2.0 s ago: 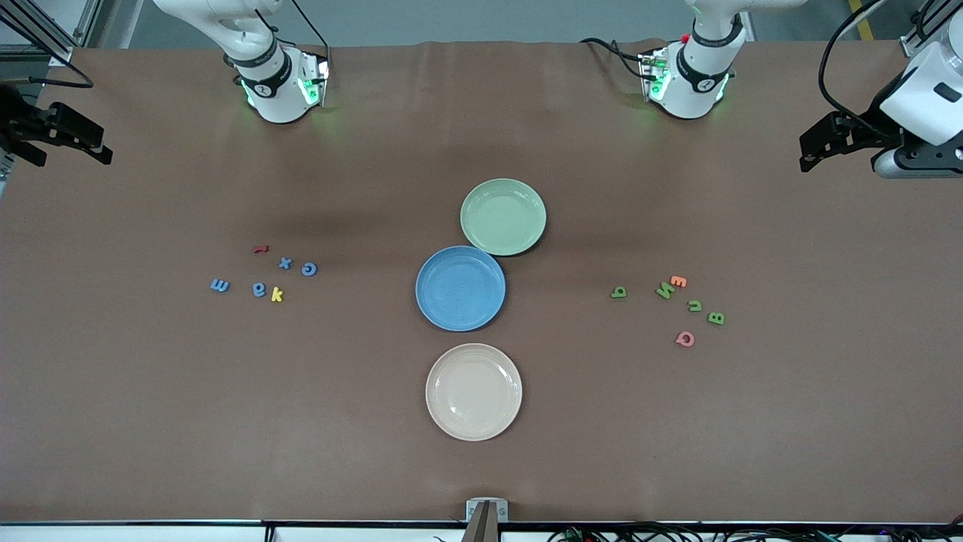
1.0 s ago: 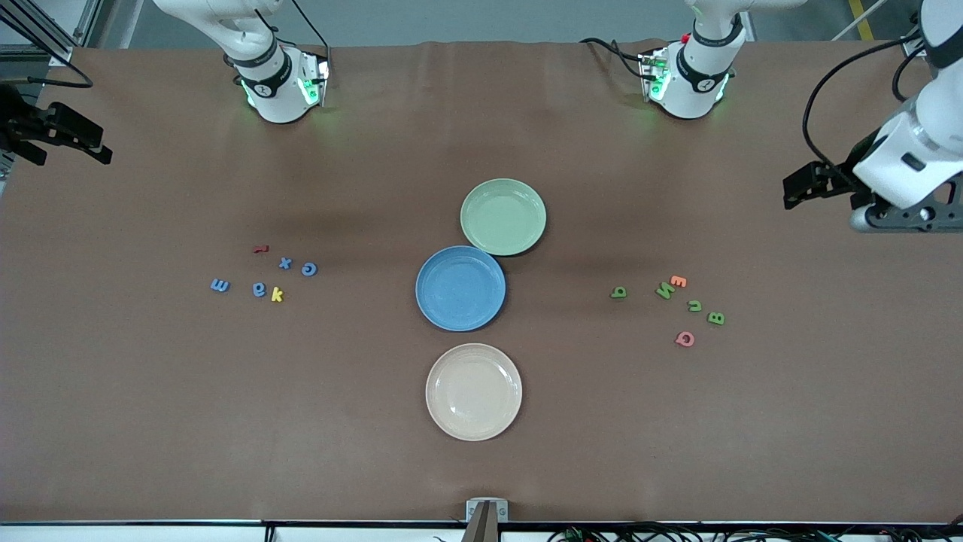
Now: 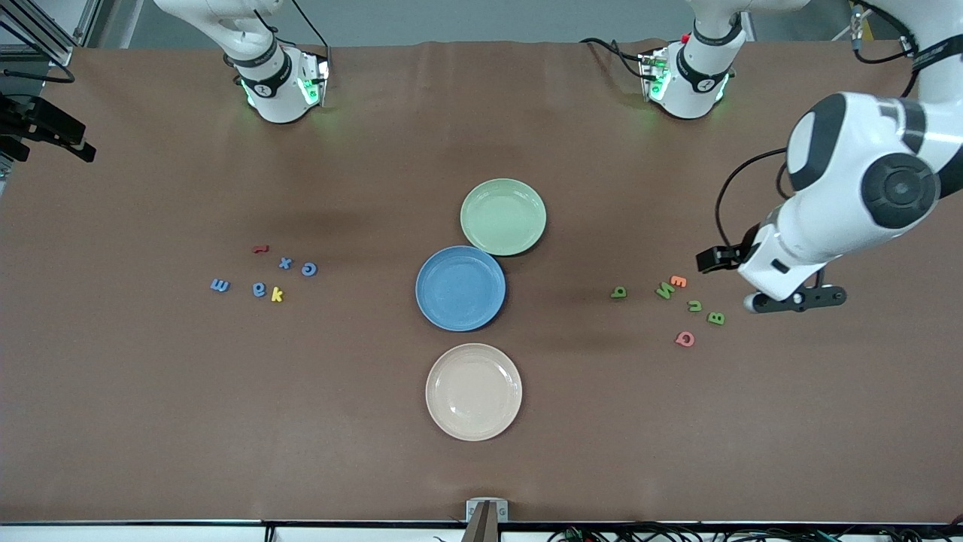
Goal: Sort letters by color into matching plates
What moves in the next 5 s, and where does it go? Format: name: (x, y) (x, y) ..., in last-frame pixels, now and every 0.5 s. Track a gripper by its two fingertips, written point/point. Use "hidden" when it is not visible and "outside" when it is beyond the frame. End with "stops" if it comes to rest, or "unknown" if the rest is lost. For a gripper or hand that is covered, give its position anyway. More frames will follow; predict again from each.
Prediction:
robot's left gripper: (704, 269)/(755, 264) (673, 278)/(720, 269) (635, 288)/(676, 277) (613, 294)/(648, 286) (603, 296)/(632, 290) (602, 296)/(629, 291) (606, 297)/(627, 293) (610, 298)/(624, 294) (581, 276)/(595, 270) (541, 242)/(553, 234) (514, 228)/(525, 219)
robot's right gripper: (32, 157)/(94, 158) (36, 163)/(97, 163) (66, 212)/(121, 213) (67, 230)/(116, 236) (126, 261)/(168, 266) (165, 273)/(197, 278) (181, 282)/(211, 287) (192, 283)/(220, 288) (201, 284)/(228, 290) stops

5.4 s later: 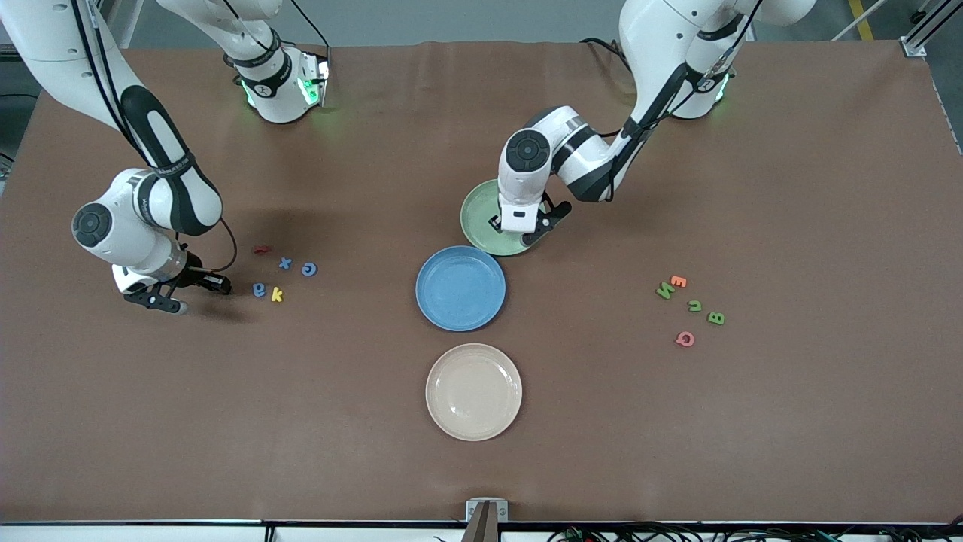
robot's left gripper: (504, 227)/(521, 213) (522, 255)/(548, 228) (589, 291)/(616, 263) (633, 297)/(655, 267) (643, 298)/(660, 270) (640, 300)/(655, 274) (651, 301)/(666, 275) (655, 301)/(670, 276) (653, 301)/(667, 277) (656, 301)/(667, 284) (658, 299)/(665, 289)
robot's right gripper: (212, 287)/(226, 290) (213, 281)/(228, 284) (268, 278)/(283, 284) (377, 270)/(391, 279) (430, 277)/(442, 288) (458, 275)/(469, 286) (480, 274)/(491, 286) (477, 271)/(494, 291) (472, 269)/(497, 296) (447, 272)/(477, 295) (379, 279)/(416, 298)

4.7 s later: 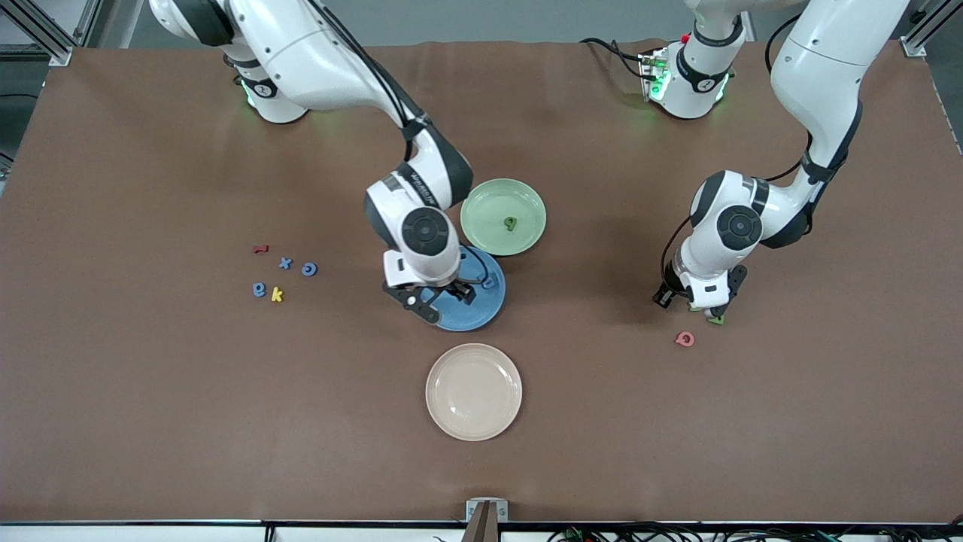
robot's left gripper: (657, 300)/(666, 286) (656, 299)/(663, 288) (600, 278)/(609, 268) (533, 244)/(542, 234) (508, 226)/(517, 216) (504, 227)/(513, 218) (498, 234)/(514, 217) (508, 249)/(531, 220) (590, 288)/(616, 258) (656, 309)/(689, 286) (696, 317)/(729, 303)
robot's right gripper: (428, 274)/(461, 296) (343, 278)/(382, 293) (264, 282)/(305, 285) (236, 293)/(273, 291) (226, 298)/(257, 296) (233, 297)/(264, 295) (239, 290)/(268, 287) (243, 288)/(268, 286) (245, 289)/(267, 287) (247, 290)/(268, 288) (253, 290)/(263, 289)

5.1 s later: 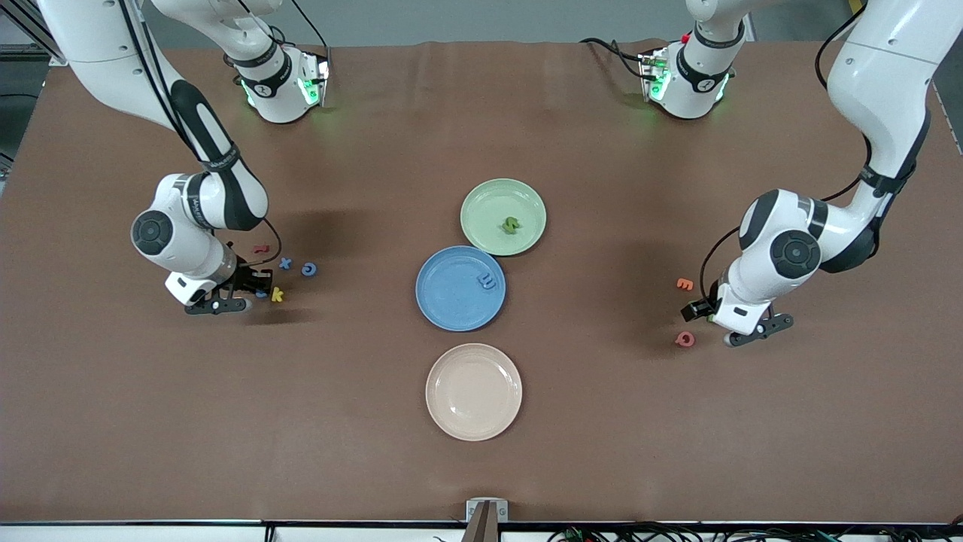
blue letter g: (262, 291) hidden hidden hidden hidden hidden hidden hidden (459, 268) stops
robot's left gripper: (690, 317)/(723, 305) (690, 313)/(716, 305) (687, 306)/(710, 300) (689, 306)/(706, 301) (694, 306)/(704, 303) (681, 303)/(691, 299) (619, 283)/(629, 278) (558, 251)/(568, 246) (523, 229)/(532, 223) (507, 217)/(516, 212) (506, 223)/(514, 218)
robot's right gripper: (257, 290)/(267, 289) (327, 277)/(338, 278) (391, 265)/(402, 269) (433, 268)/(443, 273) (457, 264)/(467, 269) (458, 262)/(468, 267) (453, 260)/(471, 270) (439, 260)/(472, 277) (398, 269)/(436, 283) (329, 269)/(369, 278) (284, 265)/(323, 270)

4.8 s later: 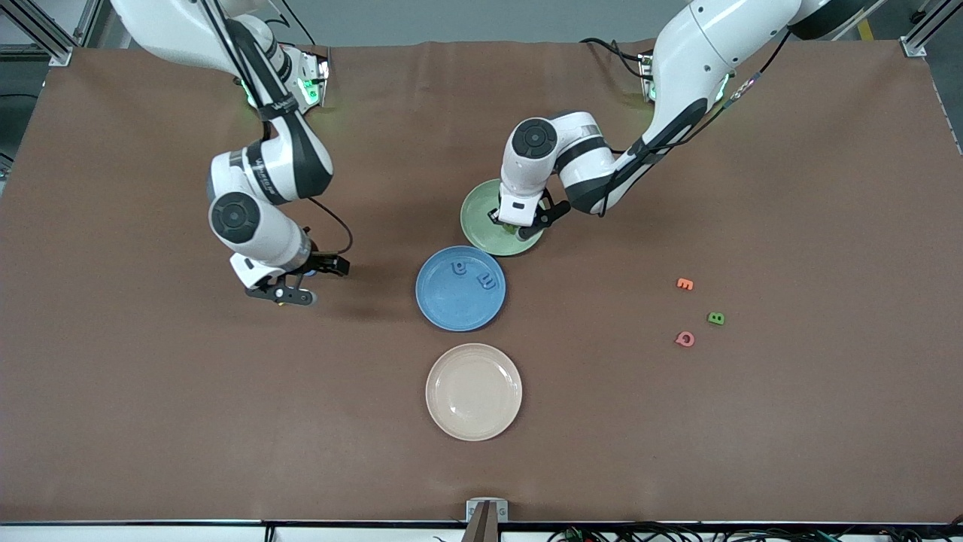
robot's left gripper: (507, 221)/(515, 215) (505, 226)/(516, 219) (493, 238)/(522, 216) (519, 272)/(547, 248) (581, 310)/(611, 288) (653, 335)/(686, 316) (702, 346)/(738, 331) (718, 348)/(755, 333) (734, 348)/(773, 335) (732, 346)/(769, 334) (728, 336)/(765, 328)
robot's right gripper: (303, 266)/(342, 272) (275, 262)/(312, 268) (258, 262)/(293, 268) (261, 262)/(285, 266) (266, 260)/(290, 264) (269, 261)/(293, 265) (277, 263)/(289, 265) (279, 263)/(289, 265) (276, 266)/(286, 267) (287, 267)/(297, 270) (350, 268)/(360, 272)

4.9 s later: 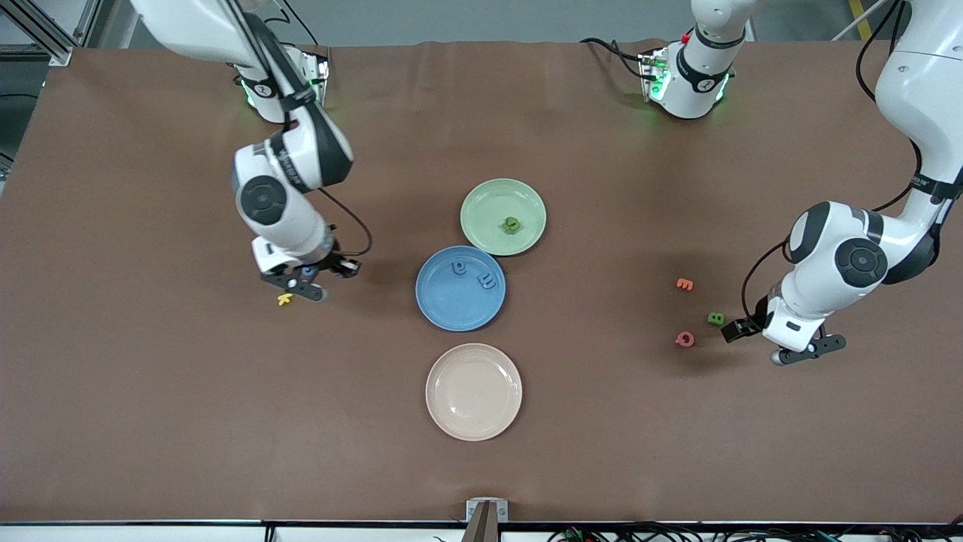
robot's left gripper: (730, 340)/(766, 329) (728, 322)/(763, 322) (717, 317)/(749, 321) (704, 315)/(732, 320) (703, 315)/(729, 320) (705, 315)/(730, 320) (710, 317)/(726, 321) (713, 321)/(728, 324) (674, 309)/(689, 311) (608, 280)/(624, 280) (543, 244)/(557, 241)
robot's right gripper: (334, 270)/(344, 273) (414, 268)/(423, 273) (447, 275)/(456, 281) (453, 283)/(462, 289) (455, 287)/(464, 293) (453, 283)/(472, 296) (445, 281)/(476, 303) (411, 287)/(444, 308) (362, 292)/(402, 304) (316, 286)/(356, 295) (287, 286)/(325, 292)

